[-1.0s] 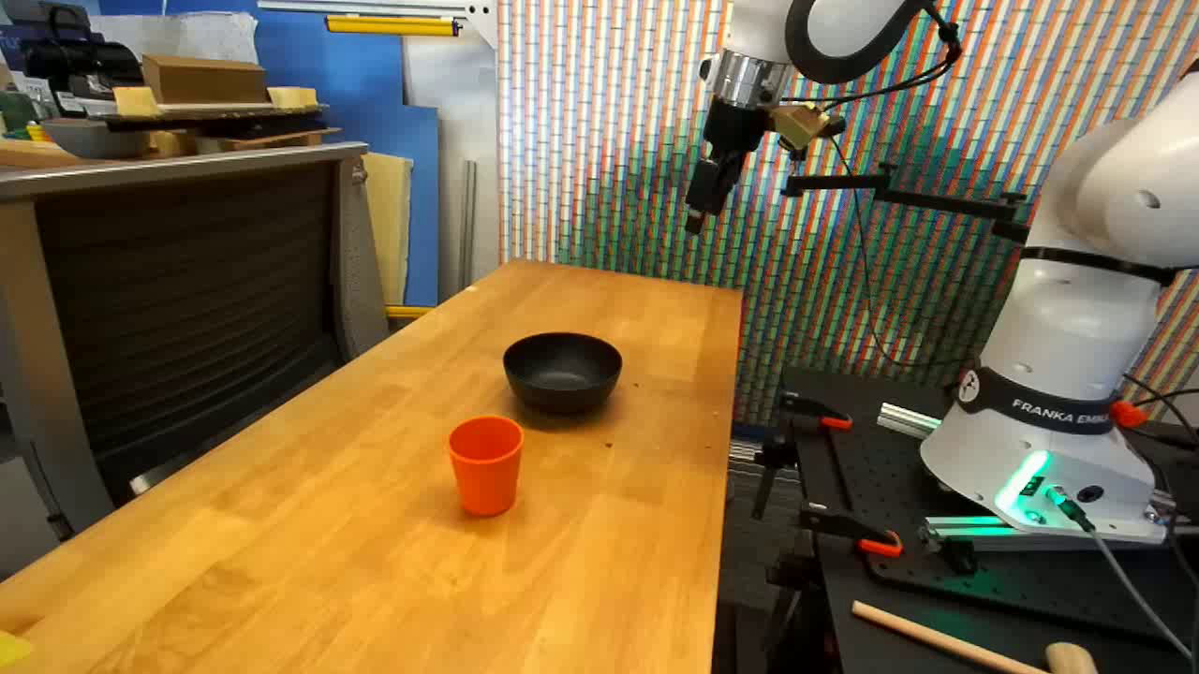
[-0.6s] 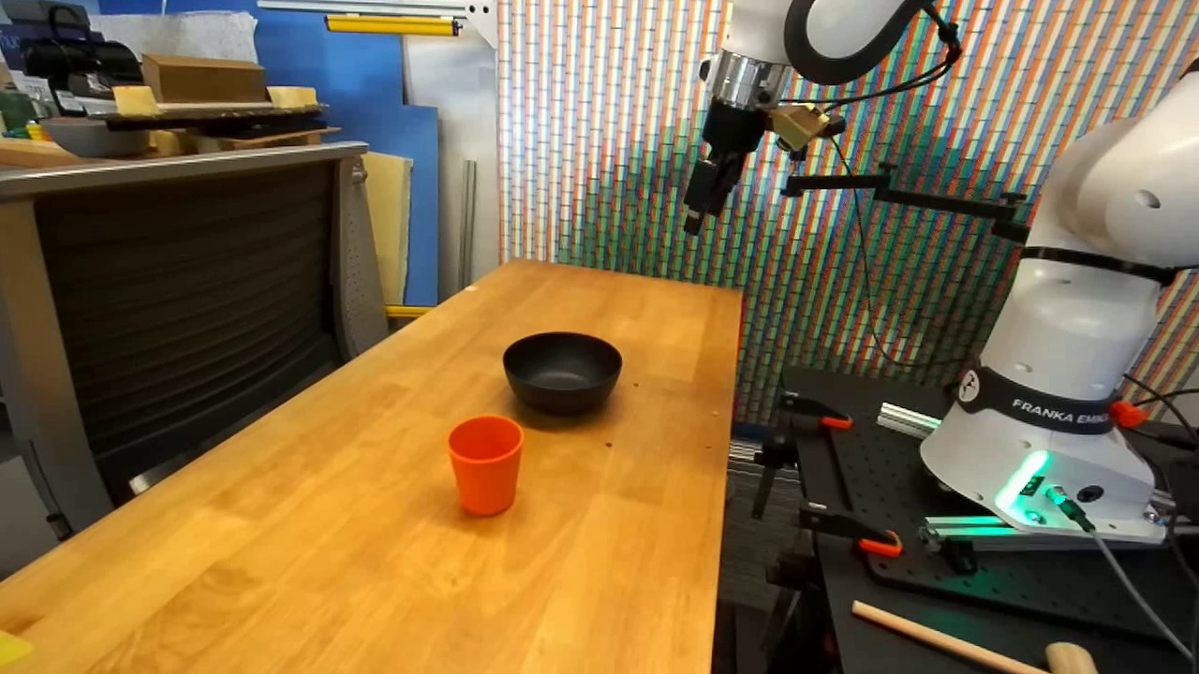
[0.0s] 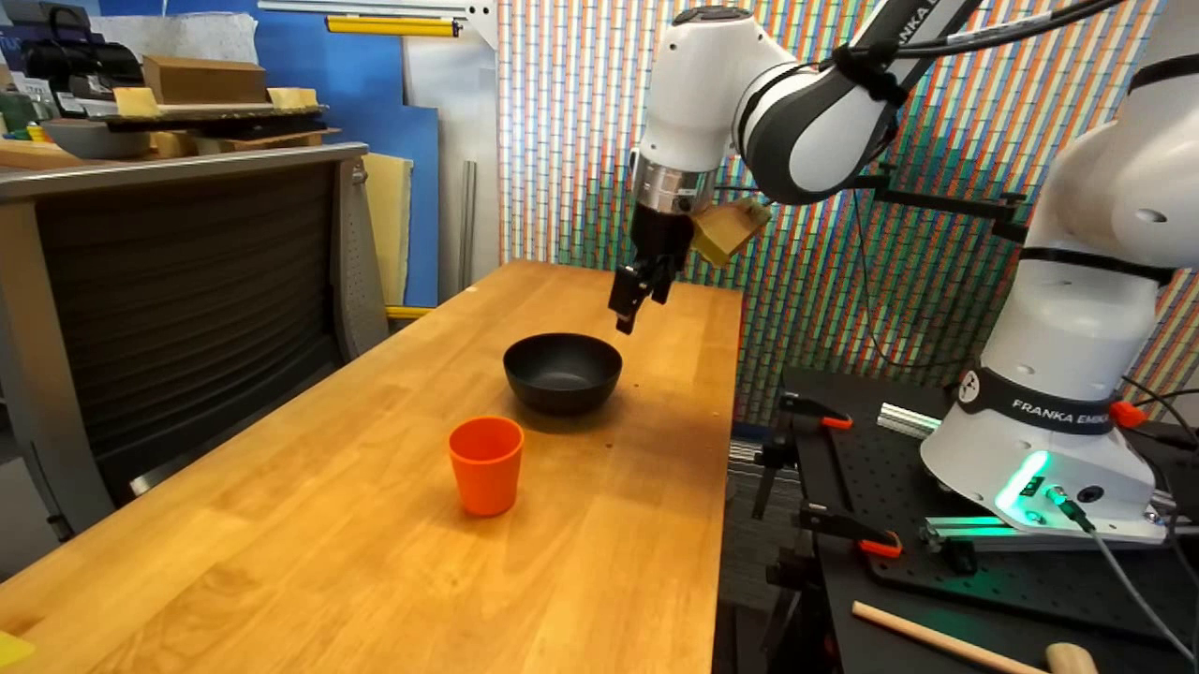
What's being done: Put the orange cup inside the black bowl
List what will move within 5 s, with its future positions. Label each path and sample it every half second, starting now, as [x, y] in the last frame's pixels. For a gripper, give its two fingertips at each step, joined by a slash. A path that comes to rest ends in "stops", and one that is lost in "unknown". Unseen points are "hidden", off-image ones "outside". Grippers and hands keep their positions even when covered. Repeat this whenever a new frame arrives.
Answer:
orange cup: [485, 464] [478, 470] [461, 483] [426, 503] [442, 496] [443, 493] [459, 489] [473, 484] [480, 358] [550, 282] [577, 346]
gripper: [658, 301]/[626, 329] [575, 332]/[539, 370] [535, 390]/[497, 440] [483, 388]/[440, 447] [451, 367]/[401, 427] [485, 408]/[442, 469] [498, 463]/[473, 503] [494, 489]/[490, 495] [501, 364]/[497, 368] [571, 283]/[567, 285] [607, 357]/[603, 359]

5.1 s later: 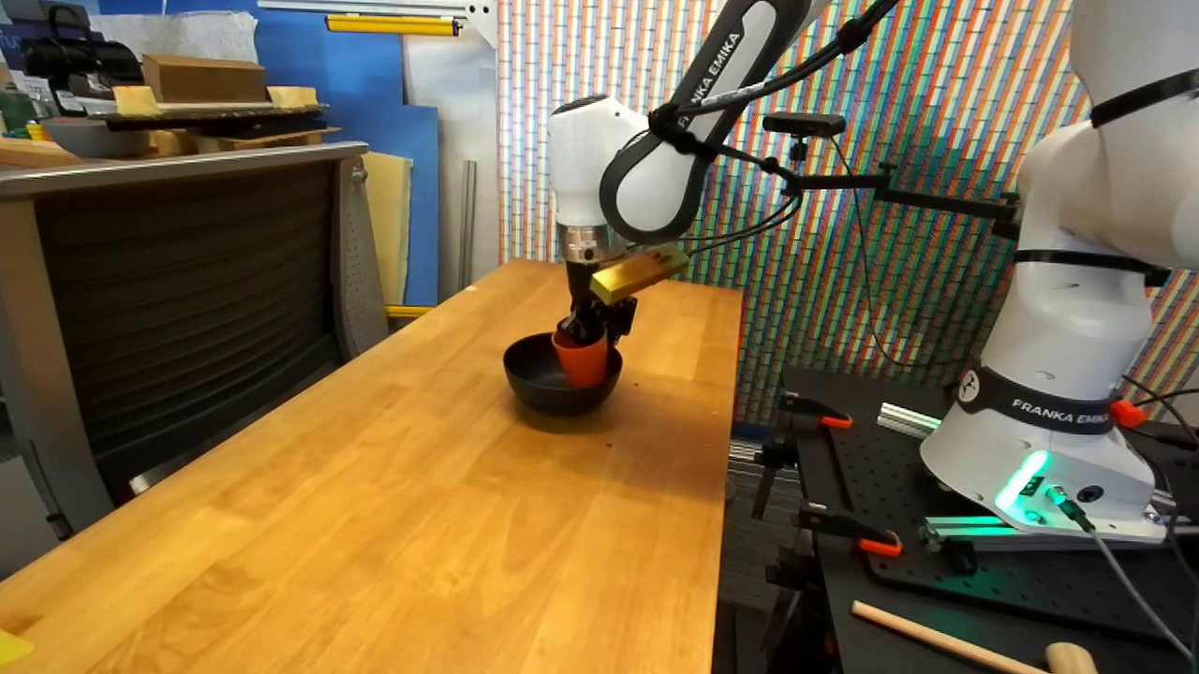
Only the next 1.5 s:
gripper: [605, 363]/[601, 365] [580, 351]/[562, 362] [580, 237]/[545, 260] unknown

